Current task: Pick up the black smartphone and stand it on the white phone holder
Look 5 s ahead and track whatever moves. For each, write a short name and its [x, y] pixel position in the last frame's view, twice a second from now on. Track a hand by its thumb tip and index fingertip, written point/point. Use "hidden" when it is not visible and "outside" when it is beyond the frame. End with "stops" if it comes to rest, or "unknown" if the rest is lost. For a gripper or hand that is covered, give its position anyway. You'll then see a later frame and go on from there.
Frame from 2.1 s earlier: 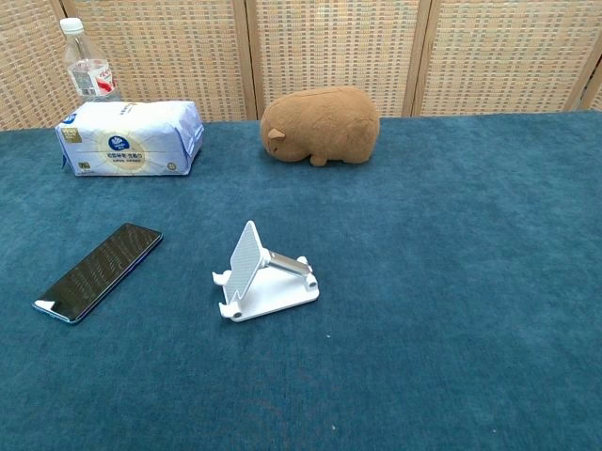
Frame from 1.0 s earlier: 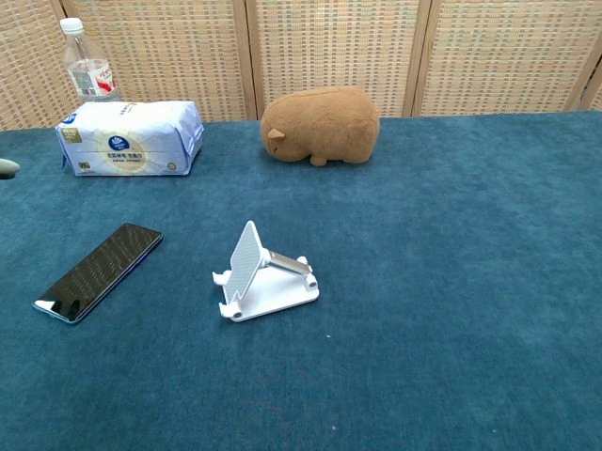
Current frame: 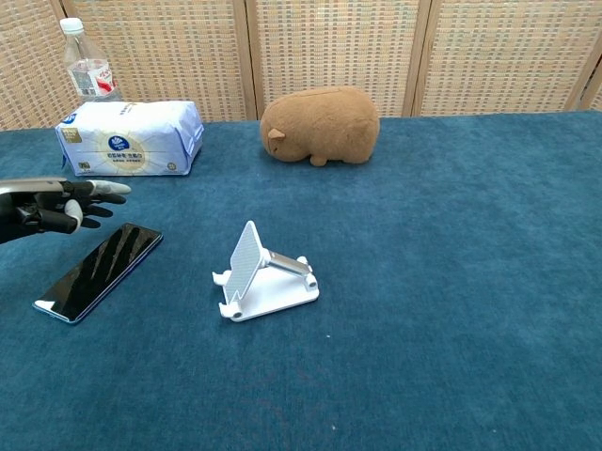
black smartphone: [100, 272] [100, 275] [103, 288] [103, 288] [102, 288] [100, 295] [101, 303] stops
five-fingered robot hand: [72, 202]/[130, 190] [97, 213]/[157, 200] [113, 223]/[180, 209] [106, 215]/[179, 197] [102, 223]/[164, 207] [117, 244]/[183, 230] [119, 278]/[183, 232] [108, 312]/[158, 221] [104, 324]/[150, 239] [112, 331]/[153, 250] [120, 336]/[156, 259]

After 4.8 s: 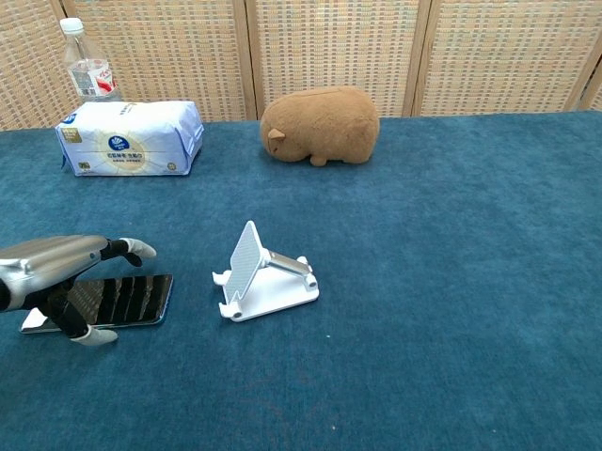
black smartphone: [101, 303] [101, 303] [93, 304] [95, 288] [117, 245] [158, 214] [185, 206] [208, 204] [248, 207] [246, 223] [235, 234]
five-fingered robot hand: [117, 336]/[155, 255] [125, 335]/[158, 265] [127, 330]/[150, 271] [130, 310]/[150, 250] [148, 259]/[160, 198] [183, 213]/[186, 158] [204, 194]/[199, 146] [224, 186]/[215, 140] [268, 191]/[261, 145] [266, 213]/[259, 162] [249, 236]/[238, 170]

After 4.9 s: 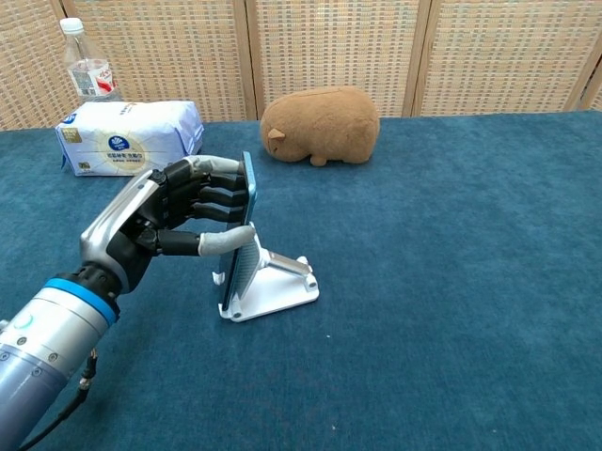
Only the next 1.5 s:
black smartphone: [238, 232] [222, 241] [254, 240] [254, 240]
five-fingered robot hand: [254, 231]/[244, 169] [228, 255]/[217, 175] [224, 219]/[192, 114] [146, 153]/[128, 19]

